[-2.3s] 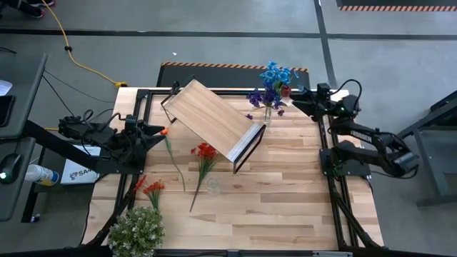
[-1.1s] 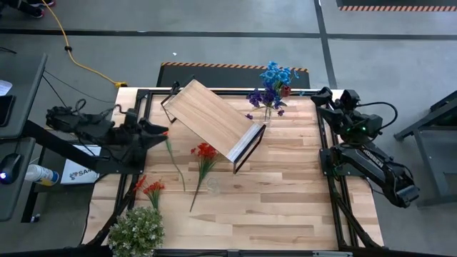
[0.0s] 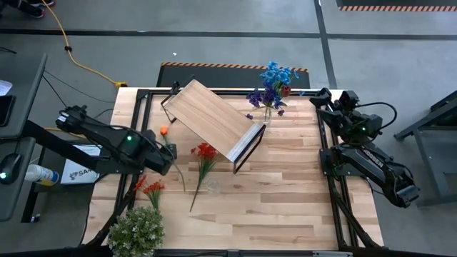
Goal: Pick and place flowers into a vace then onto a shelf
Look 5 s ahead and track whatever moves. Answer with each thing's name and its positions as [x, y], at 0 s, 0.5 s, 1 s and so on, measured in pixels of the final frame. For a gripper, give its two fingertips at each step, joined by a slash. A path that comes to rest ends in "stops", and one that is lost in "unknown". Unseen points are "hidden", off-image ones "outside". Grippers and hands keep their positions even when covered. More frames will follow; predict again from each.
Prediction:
orange tulip: [173, 158] [173, 158] [173, 158] [173, 158] [173, 158] [173, 158] [172, 155] [171, 150] [169, 142] [187, 127] [211, 130]
robot's left gripper: [153, 158]/[169, 155] [166, 161]/[180, 155] [163, 162]/[177, 157] [164, 164]/[177, 158] [169, 165]/[181, 159] [169, 164]/[180, 159] [173, 162]/[175, 161] [175, 159]/[175, 159] [173, 152]/[174, 152] [190, 139]/[190, 139] [213, 144]/[213, 144]

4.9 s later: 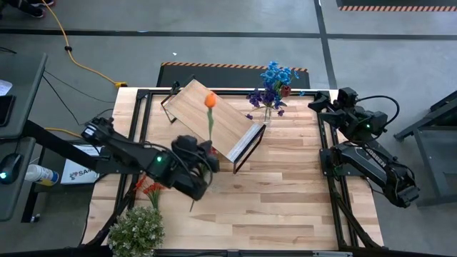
orange tulip: [211, 128] [212, 138] [214, 148] [215, 152] [216, 154] [217, 154] [219, 157] [219, 167] stops
robot's left gripper: [211, 142]/[211, 142] [214, 158]/[214, 158] [215, 161]/[215, 161] [213, 159]/[213, 159] [216, 160]/[216, 160] [217, 164]/[217, 164] [216, 165]/[218, 166] [215, 170]/[216, 171] [207, 174]/[210, 175] [195, 180]/[198, 182] [184, 185]/[187, 187]

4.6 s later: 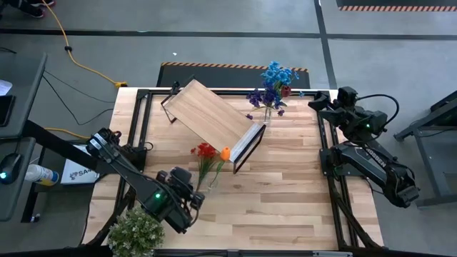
robot's left gripper: [190, 182]/[193, 184] [184, 185]/[187, 187] [181, 183]/[184, 185] [182, 187]/[185, 189] [177, 186]/[190, 192] [172, 164]/[187, 173] [166, 151]/[180, 159] [179, 170]/[190, 177] [185, 172]/[197, 180] [191, 178]/[202, 185] [191, 183]/[202, 191]

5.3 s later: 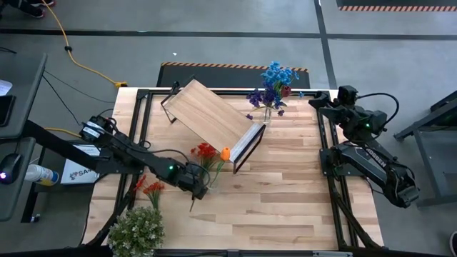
red flower bunch: [203, 168] [203, 168] [203, 168] [203, 168] [202, 168] [200, 166] [196, 165] [191, 163] [182, 162] [177, 158] [178, 152]
robot's left gripper: [192, 185]/[202, 192] [192, 184]/[203, 191] [190, 183]/[201, 190] [188, 183]/[199, 190] [186, 184]/[196, 190] [188, 185]/[190, 187] [188, 186]/[189, 186] [181, 184]/[181, 184] [178, 181]/[178, 182] [171, 182]/[172, 182] [177, 183]/[178, 183]

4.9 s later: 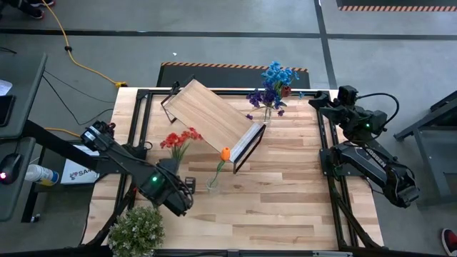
red flower bunch: [177, 155] [183, 141] [189, 128] [175, 102] [163, 80] [156, 78] [149, 76] [160, 89] [169, 109] [177, 122] [186, 135]
robot's left gripper: [175, 183]/[176, 183] [186, 177]/[186, 177] [187, 161]/[187, 161] [181, 130]/[182, 130] [162, 111]/[163, 111] [152, 108]/[153, 108] [154, 108]/[155, 109] [164, 120]/[164, 120] [174, 140]/[175, 140] [183, 156]/[183, 156] [192, 164]/[193, 165]

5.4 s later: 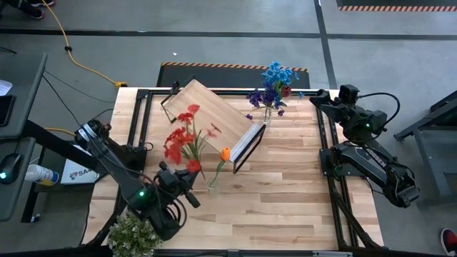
red flower bunch: [193, 146] [198, 148] [203, 151] [202, 152] [202, 152] [212, 165] stops
robot's left gripper: [201, 165]/[201, 165] [207, 168]/[207, 169] [209, 172]/[209, 172] [208, 173]/[209, 173] [207, 173]/[209, 175] [207, 177]/[211, 180] [202, 185]/[206, 189] [183, 201]/[188, 204] [177, 201]/[182, 202] [179, 195]/[184, 197] [181, 198]/[187, 200]

